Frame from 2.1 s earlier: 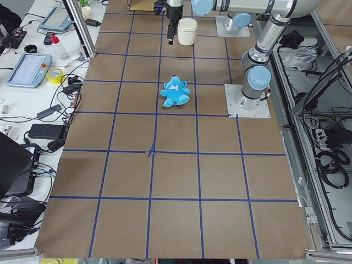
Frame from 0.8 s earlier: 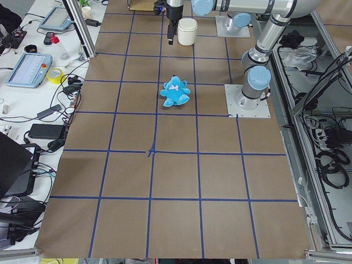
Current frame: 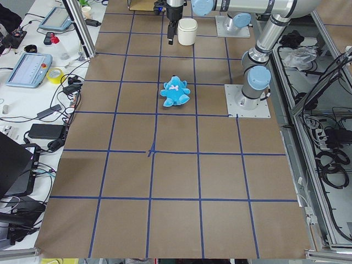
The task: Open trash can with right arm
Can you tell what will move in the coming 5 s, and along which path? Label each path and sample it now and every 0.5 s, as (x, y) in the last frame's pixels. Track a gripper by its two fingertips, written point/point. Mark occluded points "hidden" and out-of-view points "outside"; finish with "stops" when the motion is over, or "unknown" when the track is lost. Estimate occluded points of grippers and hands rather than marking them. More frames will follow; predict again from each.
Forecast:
right gripper: (185, 6)/(186, 5) (187, 12)/(188, 11) (188, 17)/(189, 16) (189, 20)/(190, 19) outside outside outside outside outside outside outside

